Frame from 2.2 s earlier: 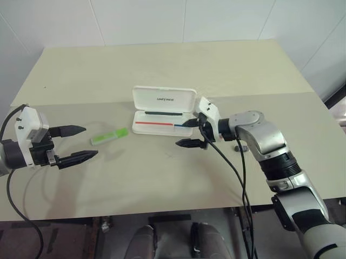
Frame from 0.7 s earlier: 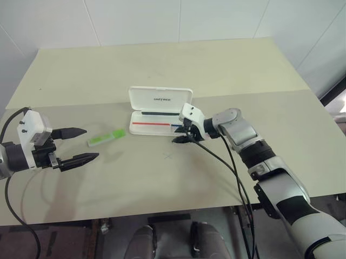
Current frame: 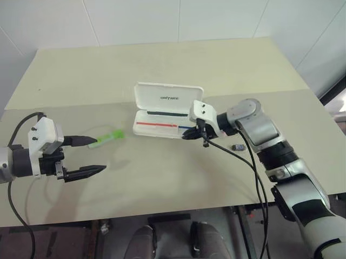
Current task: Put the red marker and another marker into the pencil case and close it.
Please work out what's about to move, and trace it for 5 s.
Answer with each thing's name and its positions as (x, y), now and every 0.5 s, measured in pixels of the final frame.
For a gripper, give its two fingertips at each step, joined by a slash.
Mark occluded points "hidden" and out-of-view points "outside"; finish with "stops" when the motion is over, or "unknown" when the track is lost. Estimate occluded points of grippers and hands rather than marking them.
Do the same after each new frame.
white pencil case: (168, 111) (161, 128) (155, 142) (155, 142) (153, 143) stops
red and black marker: hidden hidden (236, 131) (236, 131) hidden (234, 131) (232, 129) (201, 138) (168, 149) (157, 151) (154, 148)
left gripper: (97, 140)/(106, 166) (105, 145)/(111, 173) (110, 149)/(114, 179) (111, 149)/(115, 179) (111, 147)/(115, 178) (102, 144)/(107, 174) (83, 143)/(91, 170) (78, 141)/(87, 168) (83, 138)/(91, 165) stops
right gripper: (183, 134)/(182, 138) (179, 148)/(179, 152) (175, 159)/(176, 165) (183, 147)/(186, 165) (206, 131)/(207, 147) (223, 122)/(222, 134) (228, 126)/(227, 132) (196, 135)/(196, 141) (164, 144)/(164, 152) (152, 147)/(153, 154) (148, 140)/(151, 154)

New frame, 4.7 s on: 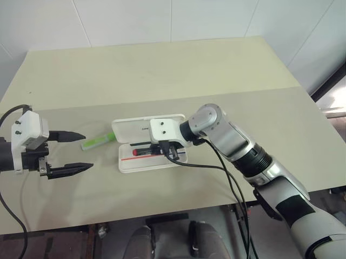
green highlighter: (99, 141) (99, 141) (99, 141) (99, 141) (99, 141) (101, 141) (105, 140) (109, 138) (110, 119) (112, 100) (117, 95)
left gripper: (86, 138)/(94, 165) (86, 137)/(94, 163) (73, 142)/(84, 166) (66, 143)/(79, 163) (78, 141)/(90, 158) (87, 140)/(99, 154) (95, 140)/(104, 153) (100, 139)/(107, 148) (100, 121)/(107, 131) (99, 104)/(107, 115) (103, 98)/(110, 110)
right gripper: (150, 147)/(151, 154) (147, 135)/(151, 155) (161, 126)/(163, 148) (169, 119)/(171, 143) (170, 118)/(171, 142) (171, 114)/(172, 139) (173, 105)/(174, 131) (176, 97)/(177, 123) (182, 92)/(181, 118) (188, 87)/(186, 113) (193, 87)/(190, 113)

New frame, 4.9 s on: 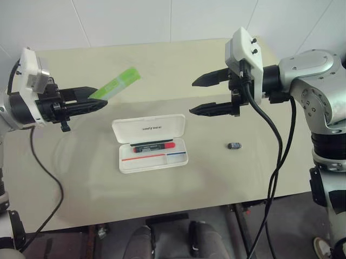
green highlighter: (114, 86) (131, 132) (141, 153) (146, 158) (149, 162) stops
left gripper: (99, 90)/(108, 102) (117, 131)/(121, 144) (128, 150)/(131, 163) (134, 154)/(136, 167) (138, 158)/(140, 170) (134, 158)/(136, 170) (135, 157)/(136, 171) (135, 153)/(137, 174) (133, 147)/(136, 174) (129, 145)/(132, 173) (125, 144)/(129, 173)
right gripper: (192, 85)/(189, 111) (196, 93)/(193, 118) (199, 101)/(196, 126) (200, 109)/(198, 134) (201, 116)/(200, 140) (201, 116)/(200, 140) (202, 115)/(200, 139) (202, 114)/(200, 138) (209, 119)/(207, 140) (220, 131)/(218, 145) (230, 142)/(230, 151)

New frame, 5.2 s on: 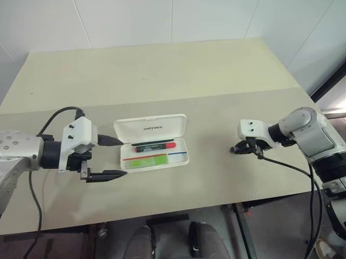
white pencil case: (151, 143) (151, 143) (151, 143) (151, 143) (151, 143) (151, 143) (152, 143) (152, 143) (152, 144) (154, 151) (156, 154)
small dark eraser: (237, 149) (207, 146) (180, 152) (178, 153) (176, 156) stops
left gripper: (124, 144)/(128, 173) (116, 142)/(120, 170) (117, 141)/(120, 170) (116, 142)/(120, 170) (117, 140)/(121, 168) (110, 113)/(118, 135) (105, 105)/(105, 106) (126, 106)/(126, 107) (133, 113)/(133, 115) (150, 131)/(149, 133) (157, 143)/(156, 145)
right gripper: (235, 147)/(234, 153) (205, 143)/(204, 149) (177, 148)/(177, 155) (175, 145)/(176, 156) (172, 139)/(175, 159) (183, 129)/(185, 153) (191, 121)/(190, 145) (187, 124)/(187, 148) (190, 123)/(189, 148) stops

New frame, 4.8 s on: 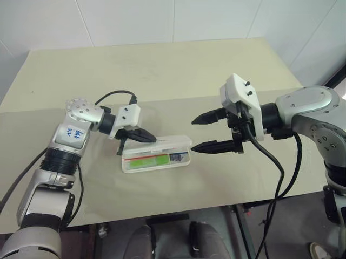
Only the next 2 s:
left gripper: (156, 139)/(155, 141) (158, 149)/(157, 152) (139, 135)/(138, 137) (120, 120)/(119, 122) (109, 117)/(109, 119)
right gripper: (191, 124)/(191, 149) (192, 120)/(191, 146) (197, 117)/(193, 138) (202, 113)/(194, 130) (209, 112)/(199, 125)

